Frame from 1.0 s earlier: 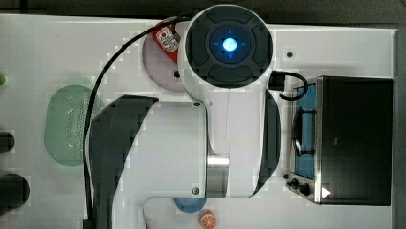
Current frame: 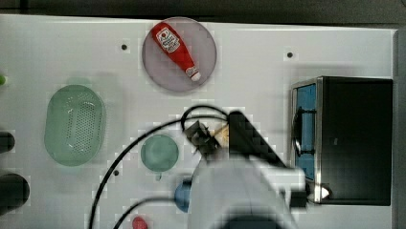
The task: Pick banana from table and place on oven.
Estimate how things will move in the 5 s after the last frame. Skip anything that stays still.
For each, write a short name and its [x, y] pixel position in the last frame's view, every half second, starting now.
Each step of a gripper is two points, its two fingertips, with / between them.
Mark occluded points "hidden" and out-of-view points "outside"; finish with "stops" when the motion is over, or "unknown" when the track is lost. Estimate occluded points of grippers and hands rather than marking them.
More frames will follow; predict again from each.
peeled toy banana: [222, 139] [222, 139] [222, 139] [222, 139] [222, 138] [227, 134] [237, 124] [272, 119] [334, 132] [373, 151] hidden
gripper: [234, 171]/[204, 135] [231, 157]/[213, 132] [237, 148]/[222, 124] [234, 141]/[220, 119] [224, 148]/[217, 138] [225, 145]/[220, 136] [234, 123]/[227, 112] [276, 121]/[267, 108] [346, 145]/[338, 131] [380, 164]/[373, 152] [361, 153]/[350, 140]

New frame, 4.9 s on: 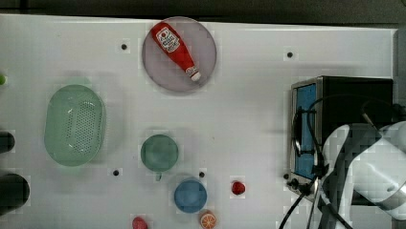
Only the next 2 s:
gripper: [363, 157]/[354, 146] [369, 157]/[349, 133] [350, 150]/[324, 124] [239, 141]/[205, 111] [194, 166]/[159, 131]

